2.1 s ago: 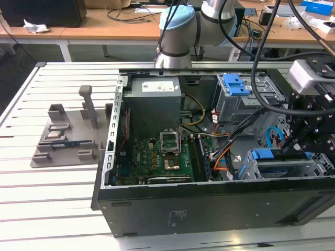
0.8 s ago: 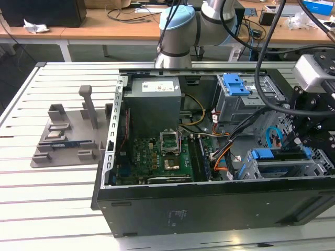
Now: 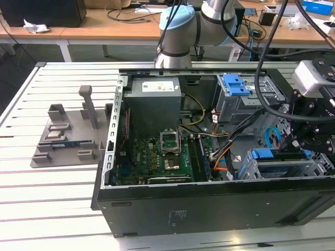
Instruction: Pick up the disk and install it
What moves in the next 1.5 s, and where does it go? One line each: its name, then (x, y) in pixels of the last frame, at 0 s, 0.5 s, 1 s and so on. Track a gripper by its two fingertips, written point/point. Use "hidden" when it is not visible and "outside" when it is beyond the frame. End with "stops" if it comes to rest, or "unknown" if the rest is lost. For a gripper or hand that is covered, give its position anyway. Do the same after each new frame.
black robot gripper: (280, 147)/(284, 151) (285, 140)/(288, 144) (290, 132)/(294, 137) (295, 126)/(299, 132)

